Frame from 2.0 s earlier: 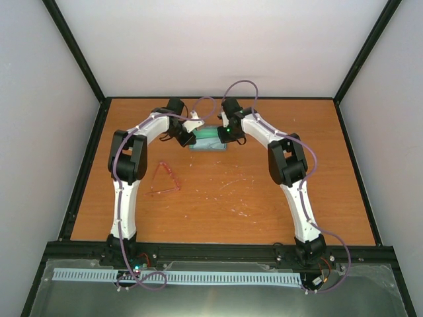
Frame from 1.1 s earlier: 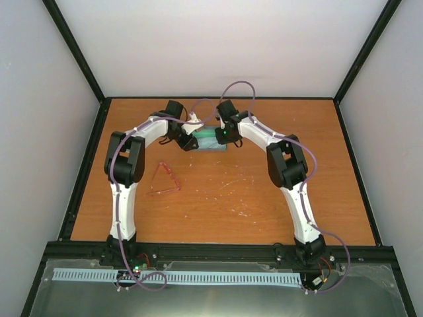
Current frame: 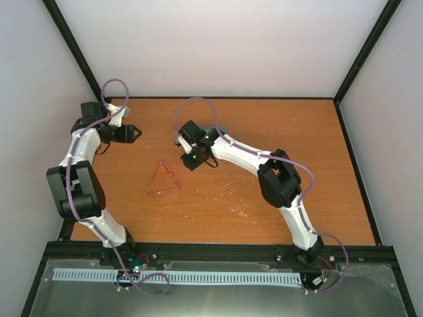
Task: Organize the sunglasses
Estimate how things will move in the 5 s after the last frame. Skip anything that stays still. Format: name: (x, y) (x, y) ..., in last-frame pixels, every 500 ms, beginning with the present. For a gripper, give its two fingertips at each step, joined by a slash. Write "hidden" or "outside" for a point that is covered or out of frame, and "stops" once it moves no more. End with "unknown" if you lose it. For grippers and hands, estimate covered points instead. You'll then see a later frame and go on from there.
red translucent sunglasses: (166, 179) (166, 179) (166, 179) (166, 179) (166, 179) (167, 179) (168, 179) (177, 171) (186, 158) (188, 148) (197, 140)
robot's left gripper: (130, 132)/(141, 133) (129, 140)/(139, 141) (130, 142)/(141, 144) (131, 143)/(142, 145) (132, 144)/(142, 146) (133, 146)/(143, 148) (134, 147)/(144, 149) (145, 146)/(152, 149) (175, 142)/(180, 149) (182, 141)/(187, 148) (175, 138)/(180, 142)
robot's right gripper: (186, 165)/(193, 160) (179, 169)/(186, 163) (170, 172)/(177, 166) (168, 175)/(175, 169) (169, 180)/(175, 174) (168, 178)/(172, 175) (170, 177)/(171, 176) (182, 172)/(183, 171) (185, 159)/(185, 159) (185, 149)/(186, 149) (199, 140)/(200, 140)

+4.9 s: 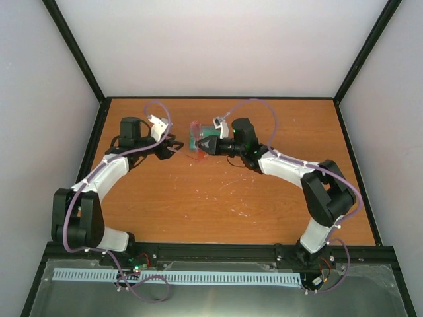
red translucent sunglasses: (196, 141) (204, 133) (202, 126) (201, 121) (194, 122) (190, 134) (191, 142) (196, 146) (216, 136) (225, 130) (231, 134)
robot's left gripper: (176, 138)/(182, 144) (183, 150)/(184, 152) (180, 159)/(182, 161) (181, 158)/(181, 160) (183, 153)/(183, 155) (186, 145)/(187, 147) (189, 143)/(189, 146) (188, 142)/(190, 148) (178, 140)/(179, 141) (181, 118)/(182, 119) (194, 127)/(195, 128)
robot's right gripper: (197, 143)/(198, 143) (205, 134)/(206, 134) (200, 126)/(201, 126) (201, 122)/(201, 122) (196, 121)/(196, 121) (190, 136)/(191, 137) (192, 143)/(193, 143) (192, 150)/(193, 150) (216, 138)/(217, 139) (226, 129)/(227, 130) (231, 136)/(232, 137)

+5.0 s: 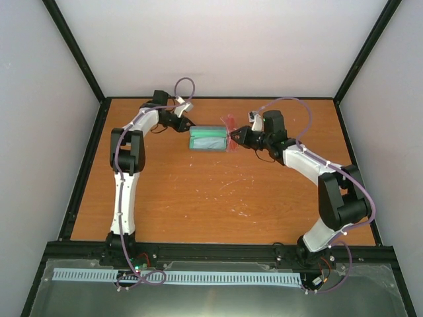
red translucent sunglasses: (230, 133) (238, 138) (234, 139) (225, 139) (222, 141) (219, 144) stops
grey-green glasses case: (208, 139) (211, 141) (214, 142) (214, 142) (215, 142) (216, 143) stops
robot's left gripper: (193, 126)/(195, 127) (197, 138)/(199, 139) (202, 146)/(203, 147) (203, 148)/(204, 148) (203, 147)/(204, 148) (203, 148)/(204, 149) (203, 149)/(204, 150) (203, 148)/(204, 149) (203, 148)/(204, 149) (203, 148)/(204, 149) (204, 137)/(204, 137)
robot's right gripper: (230, 135)/(231, 136) (237, 137)/(238, 138) (232, 141)/(233, 142) (222, 139)/(223, 140) (216, 142)/(217, 144) (216, 144)/(218, 146) (217, 142)/(221, 146) (223, 143)/(226, 145) (221, 142)/(222, 143) (219, 143)/(222, 144) (222, 136)/(222, 136)

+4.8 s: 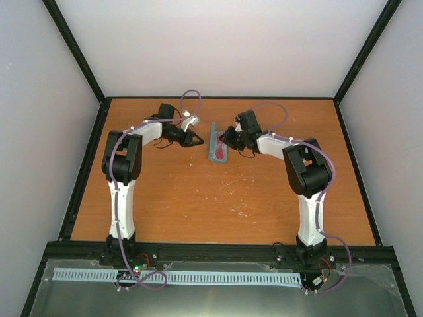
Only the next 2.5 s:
robot's left gripper: (203, 143)/(204, 143) (204, 137)/(204, 137) (213, 142)/(214, 143) (216, 142)/(216, 143) (220, 145)/(223, 149) (162, 119)/(180, 128)
robot's right gripper: (220, 139)/(223, 140) (230, 142)/(230, 142) (230, 147)/(230, 147) (229, 147)/(229, 147) (227, 150)/(229, 151) (261, 136)/(271, 139)

